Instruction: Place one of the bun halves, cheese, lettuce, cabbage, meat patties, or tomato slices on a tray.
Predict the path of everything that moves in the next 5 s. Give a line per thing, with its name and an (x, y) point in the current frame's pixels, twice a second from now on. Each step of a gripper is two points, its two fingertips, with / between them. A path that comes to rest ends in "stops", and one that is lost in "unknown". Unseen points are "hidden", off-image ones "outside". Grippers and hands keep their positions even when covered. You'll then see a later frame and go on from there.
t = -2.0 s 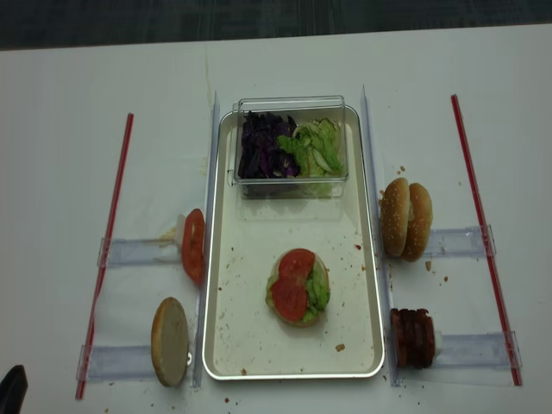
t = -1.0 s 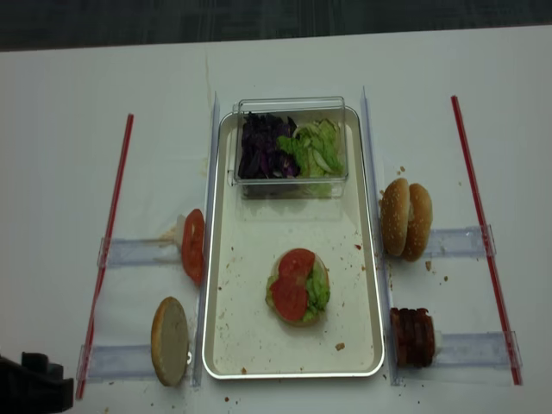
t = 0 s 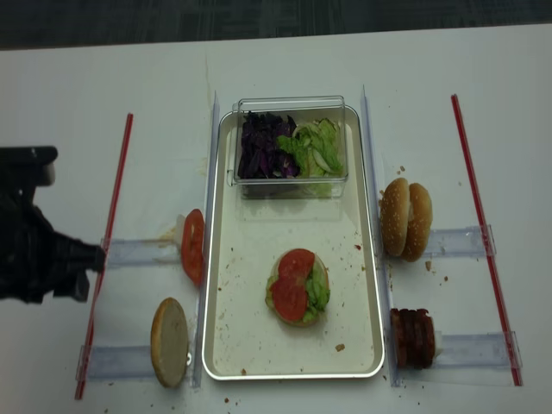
purple cabbage strips: (262, 150) (262, 150) (262, 150) (262, 150) (262, 150) (262, 150) (262, 152) (261, 153) (256, 149) (252, 144) (241, 156)
black robot gripper: (83, 301)/(38, 302) (106, 192)/(67, 192) (151, 171)/(115, 167) (196, 150)/(162, 142) (271, 163)/(242, 151) (276, 168)/(248, 156) (275, 172)/(248, 159) (262, 165)/(254, 161) (255, 159)/(247, 155) (248, 153)/(241, 148) (238, 165)/(231, 161)

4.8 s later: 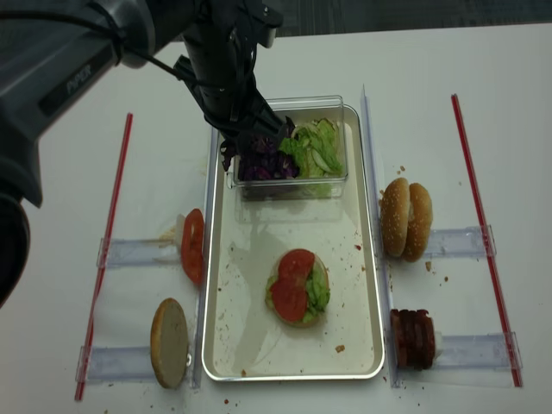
purple cabbage strips: (249, 141) (233, 172) (216, 202) (218, 223) (273, 267) (282, 272) (285, 279) stops
black robot gripper: (245, 149)/(237, 145) (231, 183)/(223, 179) (217, 216)/(210, 212) (223, 237)/(215, 232) (272, 282)/(263, 276) (288, 286)/(279, 280) (293, 290)/(283, 282) (308, 305)/(276, 277) (314, 286)/(271, 263) (256, 225)/(214, 200) (122, 172)/(61, 168)

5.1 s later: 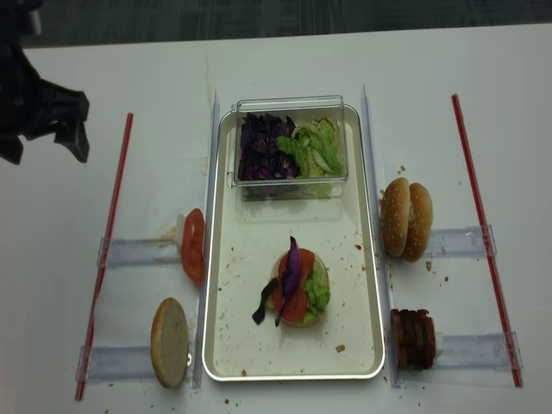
black robot gripper: (85, 161)/(17, 164) (82, 208)/(11, 211) (79, 255)/(4, 258) (70, 298)/(2, 301) (58, 340)/(1, 342) (46, 382)/(0, 384) (44, 373)/(0, 375) (43, 365)/(0, 367) stops

